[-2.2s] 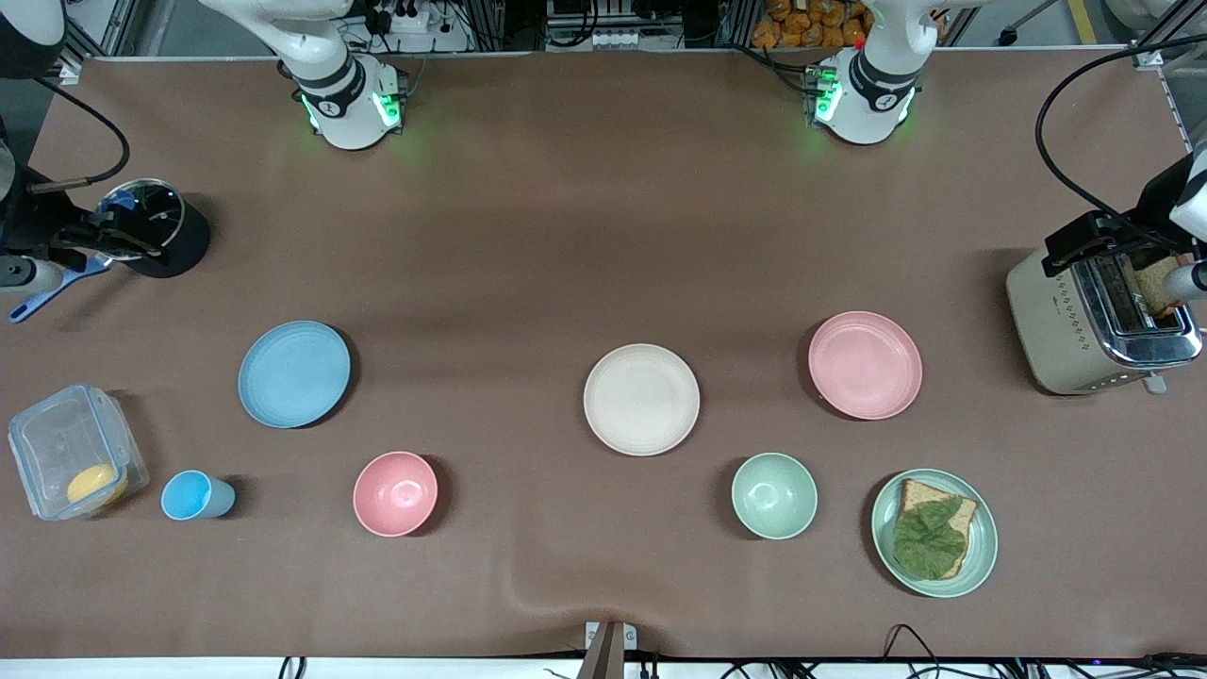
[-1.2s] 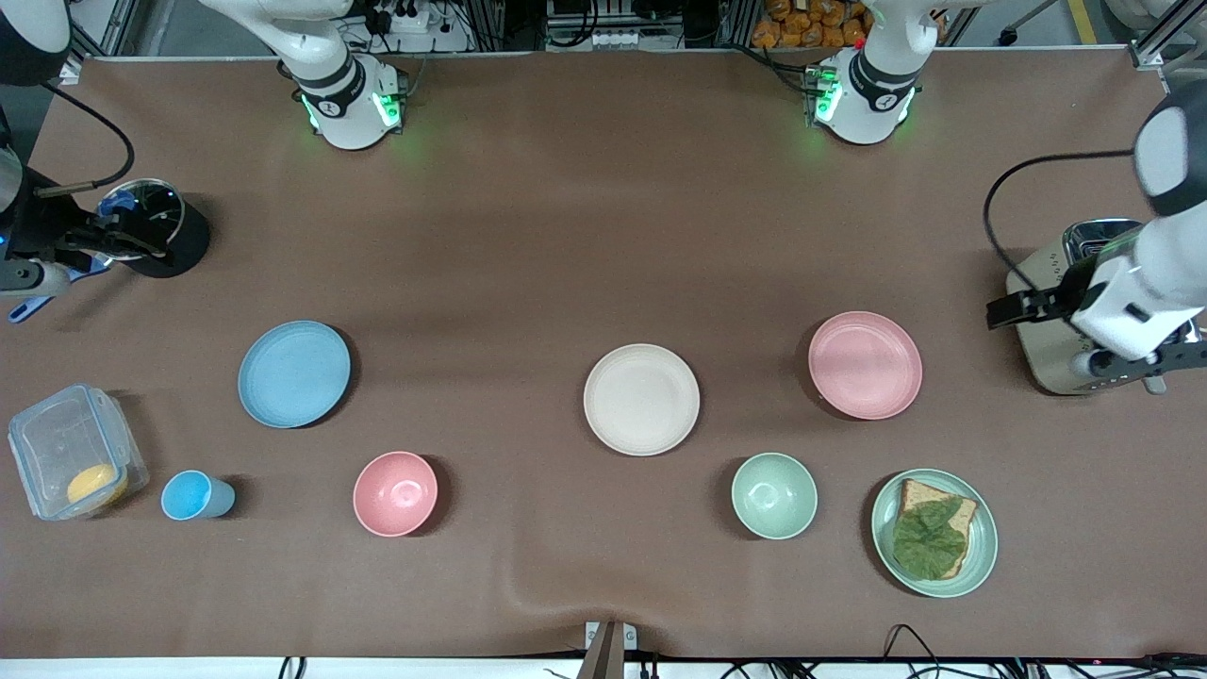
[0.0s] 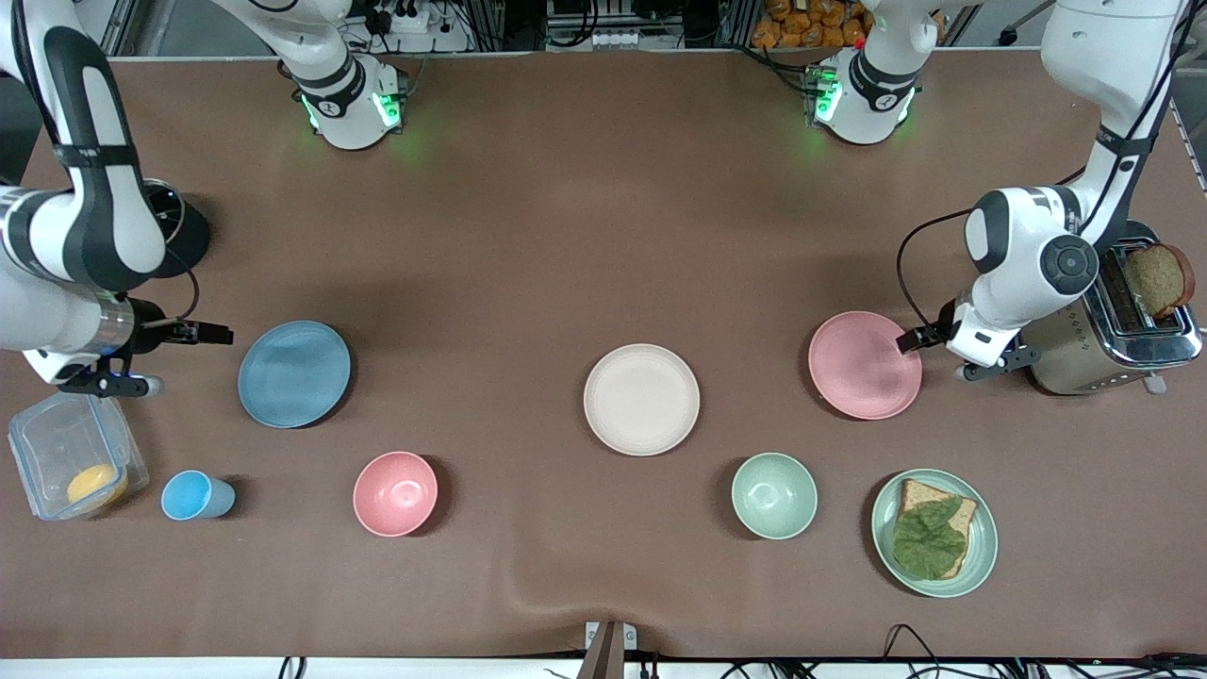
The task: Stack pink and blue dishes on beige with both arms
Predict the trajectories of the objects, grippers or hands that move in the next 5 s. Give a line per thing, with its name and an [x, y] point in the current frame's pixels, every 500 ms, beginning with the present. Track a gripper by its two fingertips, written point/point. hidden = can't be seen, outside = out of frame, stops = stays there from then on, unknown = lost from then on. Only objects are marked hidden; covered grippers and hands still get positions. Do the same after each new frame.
pink plate: [866, 364] [868, 366] [870, 367] [834, 366] [775, 363] [704, 373] [662, 379] [650, 384] [645, 393] stops
blue plate: [294, 373] [294, 373] [294, 373] [298, 373] [303, 373] [312, 366] [315, 357] [327, 350] [393, 356] [443, 365] [484, 375]
robot's left gripper: [903, 349]/[948, 336] [905, 354]/[941, 342] [914, 353]/[925, 349] [914, 353]/[916, 352] [838, 347]/[841, 346] [755, 352]/[757, 351] [705, 355]/[707, 354] [701, 364]/[703, 363] [695, 373]/[698, 372] [690, 377]/[693, 376] [678, 395]/[709, 384]
robot's right gripper: [176, 335]/[227, 338] [200, 348]/[247, 351] [219, 350]/[262, 353] [240, 353]/[276, 357] [263, 356]/[270, 357] [264, 355]/[269, 355] [254, 345]/[255, 345] [275, 340]/[276, 340] [335, 342]/[337, 342] [421, 345]/[423, 346] [438, 349]/[440, 349]

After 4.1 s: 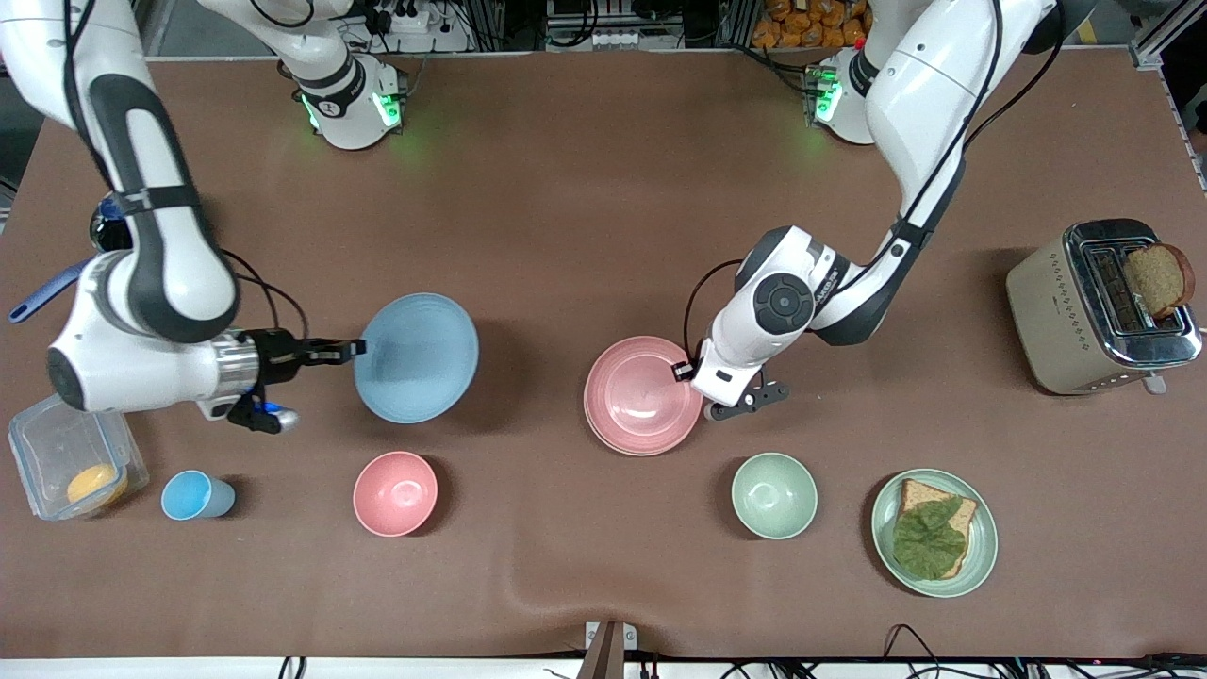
blue plate: [415, 358] [455, 368] [495, 378] [554, 383] [612, 385] [634, 394] [642, 399] stops
robot's left gripper: [693, 375]/[696, 374] [687, 379]/[695, 376] [687, 407]/[729, 391] [828, 384]/[883, 358] [975, 332]/[1043, 309] [981, 314]/[1052, 292] [996, 314]/[1069, 294] [1049, 320]/[1126, 303] [1045, 320]/[1122, 303] [1047, 306]/[1125, 290] [1032, 293]/[1111, 279]
robot's right gripper: [362, 345]/[364, 345] [435, 347]/[436, 347] [438, 349]/[440, 350] [504, 358]/[505, 358] [559, 358]/[561, 359] [584, 366]/[586, 367] [591, 371]/[595, 372] [559, 373]/[595, 383] [407, 391]/[459, 393] [241, 367]/[301, 362] [162, 317]/[234, 303]

